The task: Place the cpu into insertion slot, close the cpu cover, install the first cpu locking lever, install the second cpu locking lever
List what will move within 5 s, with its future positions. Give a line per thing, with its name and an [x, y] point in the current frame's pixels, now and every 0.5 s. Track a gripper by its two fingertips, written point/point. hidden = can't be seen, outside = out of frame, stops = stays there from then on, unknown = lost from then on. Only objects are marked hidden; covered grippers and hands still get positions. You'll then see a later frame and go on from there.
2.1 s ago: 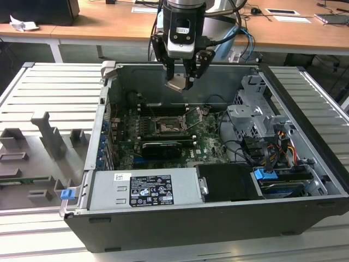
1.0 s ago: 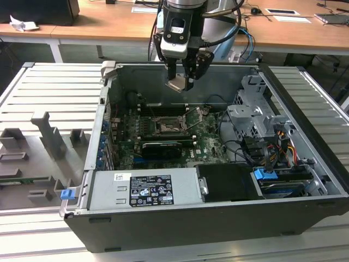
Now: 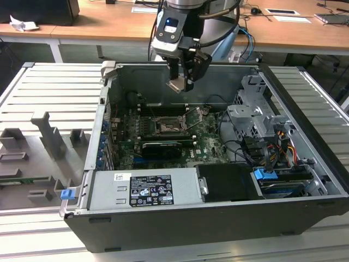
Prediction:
square silver CPU: [179, 84] [179, 85] [179, 86] [179, 87] [179, 88] [179, 89] [179, 90] [179, 91] stops
gripper: [187, 92]/[175, 82] [187, 93]/[176, 83] [186, 95]/[177, 84] [186, 97]/[177, 86] [186, 97]/[177, 86] [185, 98]/[178, 87] [185, 99]/[178, 88] stops

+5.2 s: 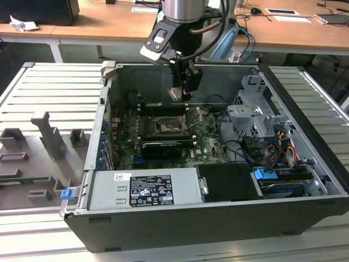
square silver CPU: [179, 93] [179, 94] [179, 95] [179, 96] [179, 97] [179, 97] [179, 98] [178, 99] [178, 101] [177, 102] [176, 104]
gripper: [185, 102]/[178, 91] [185, 103]/[177, 92] [185, 104]/[177, 92] [184, 105]/[177, 93] [184, 105]/[177, 94] [184, 106]/[177, 94] [184, 106]/[177, 95] [184, 107]/[177, 96] [184, 109]/[177, 97] [183, 111]/[177, 100] [181, 113]/[176, 101]

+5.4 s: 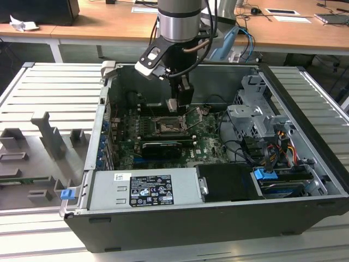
square silver CPU: [176, 105] [175, 107] [175, 110] [174, 113] [172, 115] [171, 117] [170, 118] [169, 119] [168, 121] stops
gripper: [181, 114]/[176, 102] [180, 116]/[176, 104] [179, 119]/[176, 107] [178, 122]/[176, 110] [176, 125]/[174, 113] [174, 127]/[172, 115] [173, 127]/[171, 115] [171, 129]/[169, 117] [171, 130]/[169, 119] stops

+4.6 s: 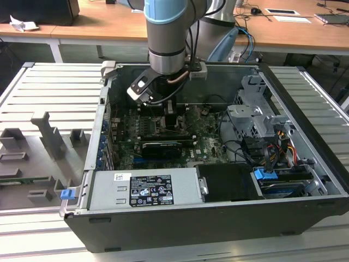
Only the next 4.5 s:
gripper: [170, 131]/[169, 120] [170, 132]/[169, 121] [170, 133]/[169, 122] [170, 134]/[169, 122] [171, 134]/[169, 121] [171, 132]/[169, 118] [171, 129]/[170, 121] [171, 125]/[171, 124] stops

